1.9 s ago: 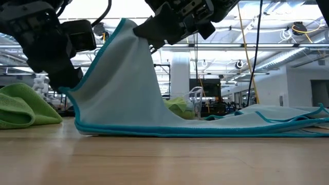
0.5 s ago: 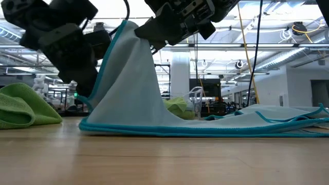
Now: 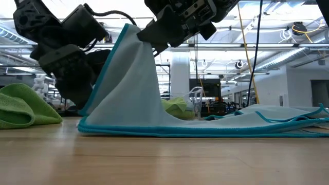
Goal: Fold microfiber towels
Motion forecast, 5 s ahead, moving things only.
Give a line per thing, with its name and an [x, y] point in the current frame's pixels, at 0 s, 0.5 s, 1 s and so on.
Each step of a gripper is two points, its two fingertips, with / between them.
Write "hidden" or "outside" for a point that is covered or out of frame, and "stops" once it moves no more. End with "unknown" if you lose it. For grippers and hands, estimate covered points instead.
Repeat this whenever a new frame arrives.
light blue towel with teal trim: [150, 103] [150, 103] [151, 104] [154, 105] [155, 106] [157, 106] [171, 83] [103, 69] [96, 51] [125, 53] [162, 76]
robot's left gripper: [106, 126]/[99, 117] [101, 102]/[94, 88] [98, 97]/[83, 84] [115, 116]/[103, 112] [123, 124]/[109, 117] [111, 129]/[111, 129] [126, 47]/[126, 46] outside outside outside outside
robot's right gripper: [138, 38]/[138, 38] [140, 40]/[139, 40] [141, 41]/[140, 41] [143, 43]/[142, 43] [143, 44]/[143, 44] [144, 44]/[143, 44] [152, 20]/[152, 21] outside outside outside outside

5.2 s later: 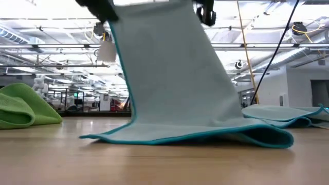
light blue towel with teal trim: [177, 87] [167, 102] [168, 110] [168, 110] [165, 103] [169, 102] [171, 103] [168, 103] [165, 106] [168, 109] [165, 108]
robot's left gripper: [118, 20]/[118, 20] [137, 58]/[137, 57] [139, 75]/[139, 75] [144, 73]/[145, 72] [132, 66]/[132, 66] [126, 68]/[126, 68] [126, 81]/[126, 80] [130, 67]/[130, 66] [116, 70]/[116, 70] [117, 90]/[116, 90] [115, 86]/[115, 85]
robot's right gripper: [180, 2]/[180, 2] [187, 63]/[187, 64] [189, 74]/[189, 74] [190, 74]/[190, 74] [196, 70]/[196, 70] [210, 64]/[210, 65] [218, 70]/[218, 70] [202, 66]/[202, 66] [201, 70]/[201, 70] [216, 78]/[216, 78] [225, 76]/[225, 79]

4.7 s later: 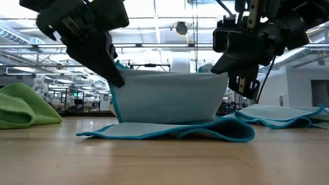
light blue towel with teal trim: [170, 109] [162, 108] [154, 128] [154, 128] [153, 129] [151, 129] [151, 130] [152, 130] [152, 123] [153, 112] [156, 103]
robot's left gripper: [116, 89]/[116, 89] [113, 85]/[112, 85] [110, 66]/[101, 45] [133, 76]/[137, 62] [144, 102]/[147, 91] [141, 123]/[142, 114] [126, 128]/[125, 127] [124, 129]/[124, 129] [128, 128]/[128, 127] [137, 81]/[137, 81] [130, 80]/[130, 80]
robot's right gripper: [219, 78]/[219, 78] [228, 67]/[227, 79] [227, 65]/[227, 85] [195, 79]/[206, 97] [205, 101]/[221, 117] [196, 112]/[211, 129] [196, 106]/[209, 122] [194, 107]/[207, 127] [202, 124]/[204, 126] [190, 92]/[190, 92] [197, 90]/[197, 90]

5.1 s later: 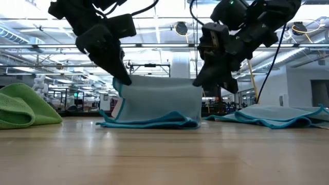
light blue towel with teal trim: [156, 104] [153, 108] [141, 115] [137, 117] [135, 118] [135, 119] [140, 120] [143, 120] [142, 117] [139, 115] [142, 99]
robot's left gripper: [129, 85]/[129, 85] [122, 92]/[122, 92] [108, 107]/[105, 107] [125, 75]/[125, 65] [129, 82]/[134, 68] [130, 107]/[131, 105] [133, 131]/[133, 131] [140, 128]/[141, 126] [141, 129]/[142, 127] [142, 112]/[144, 109] [119, 57]/[123, 50]
robot's right gripper: [195, 87]/[195, 88] [188, 91]/[188, 92] [185, 84]/[187, 91] [186, 80]/[194, 97] [184, 76]/[203, 101] [177, 79]/[201, 107] [166, 105]/[196, 132] [165, 107]/[188, 130] [154, 111]/[167, 128] [161, 120]/[161, 122] [152, 91]/[152, 92]

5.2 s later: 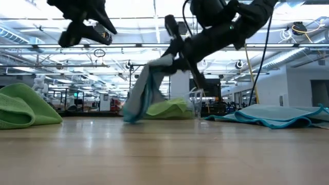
light blue towel with teal trim: [144, 88] [163, 59] [158, 67] [145, 80] [148, 86] [159, 95] [163, 99] stops
robot's left gripper: [111, 45]/[117, 34] [102, 52]/[110, 41] [105, 54]/[113, 44] [105, 54]/[114, 44] [105, 54]/[114, 44] [105, 54]/[114, 44] [106, 48]/[115, 36] [109, 49]/[117, 39] [104, 53]/[113, 43] [85, 66]/[94, 58] [9, 88]/[30, 87]
robot's right gripper: [154, 70]/[154, 70] [166, 43]/[166, 44] [156, 50]/[156, 51] [147, 65]/[148, 66] [157, 74]/[157, 74] [167, 81]/[172, 85] [180, 78]/[191, 86] [165, 70]/[171, 75] [172, 98]/[173, 98] [173, 92]/[173, 92] [172, 61]/[172, 61]

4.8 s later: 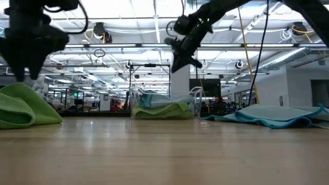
green microfiber towel: [22, 108] [22, 109] [39, 92] [59, 69] [50, 66] [56, 67] [77, 62] [94, 62] [98, 63] [113, 72] [104, 69]
robot's left gripper: [21, 81]/[35, 79] outside/[19, 106] [59, 64]/[59, 63] outside outside [68, 3]/[67, 2] outside outside outside outside outside
robot's right gripper: [173, 72]/[173, 72] [169, 45]/[169, 45] [159, 14]/[159, 14] outside/[153, 11] outside/[133, 5] outside/[149, 5] outside outside outside outside outside

